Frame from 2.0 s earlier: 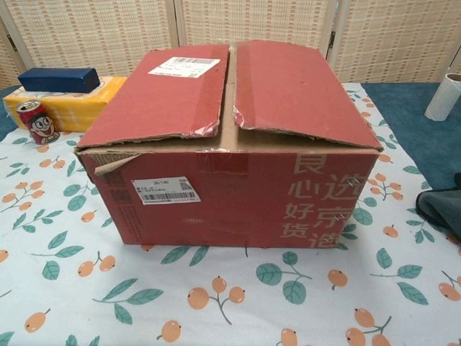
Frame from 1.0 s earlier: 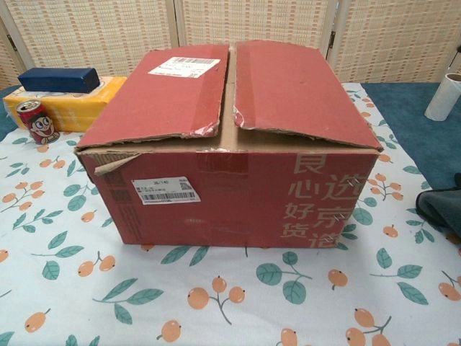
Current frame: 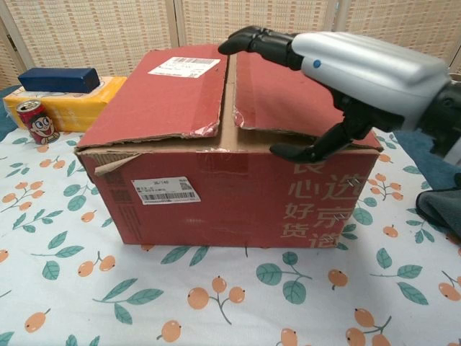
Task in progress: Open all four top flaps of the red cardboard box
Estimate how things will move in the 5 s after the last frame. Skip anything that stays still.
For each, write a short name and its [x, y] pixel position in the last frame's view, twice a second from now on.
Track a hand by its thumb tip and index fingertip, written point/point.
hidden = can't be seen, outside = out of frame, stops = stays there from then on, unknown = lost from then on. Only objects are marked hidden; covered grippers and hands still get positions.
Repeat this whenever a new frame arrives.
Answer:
right robot hand: [272, 149]/[220, 50] [240, 124]/[196, 45] [254, 89]/[227, 0] outside outside outside outside outside outside outside outside
left robot hand: outside outside outside outside [0, 177]/[23, 115] [34, 136]/[71, 68] [110, 112]/[139, 43] [157, 115]/[183, 42] [182, 102]/[207, 27] [192, 140]/[223, 66] [205, 152]/[238, 74]

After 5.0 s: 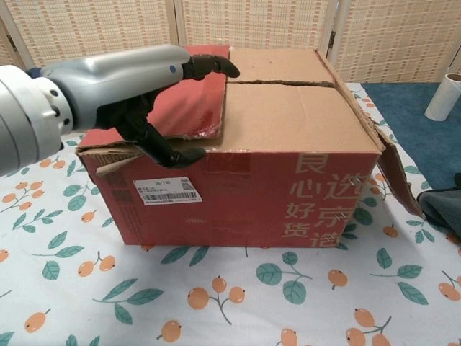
red cardboard box: [234, 146] [234, 146] [234, 146] [234, 146] [233, 141] [224, 135] [219, 134] [225, 143] stops
right robot hand: outside outside outside outside outside outside outside outside [431, 61]/[421, 0] [344, 76]/[322, 12] [306, 85]/[283, 31]
left robot hand: [205, 152]/[238, 74] [197, 141]/[230, 65] [195, 144]/[226, 71] [190, 138]/[220, 67] [171, 91]/[198, 6] [101, 29]/[132, 1] [25, 11]/[53, 0] outside outside outside outside

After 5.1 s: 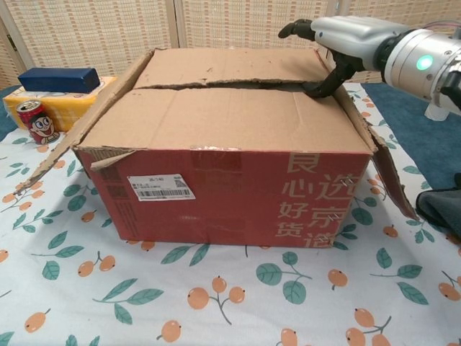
red cardboard box: [226, 146] [226, 146] [227, 136] [228, 131] [228, 136] [228, 143] [228, 143] [228, 143] [228, 143] [228, 140] [227, 126]
right robot hand: [303, 86]/[279, 35] [282, 70]/[262, 9] [282, 19]/[263, 0] outside outside [279, 18]/[264, 4] [293, 47]/[270, 23] [294, 54]/[269, 35] [297, 60]/[269, 41] [296, 39]/[266, 20] outside

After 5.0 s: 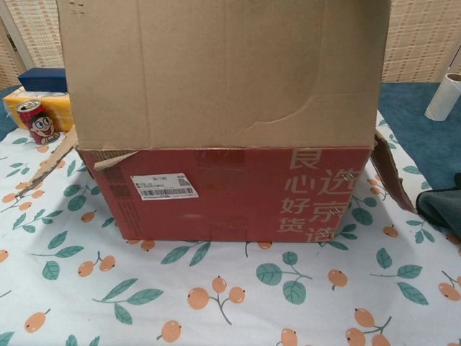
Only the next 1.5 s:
red cardboard box: [227, 126] [227, 140] [227, 165] [227, 168]
right robot hand: outside outside [340, 35]/[311, 0] [349, 45]/[360, 0]

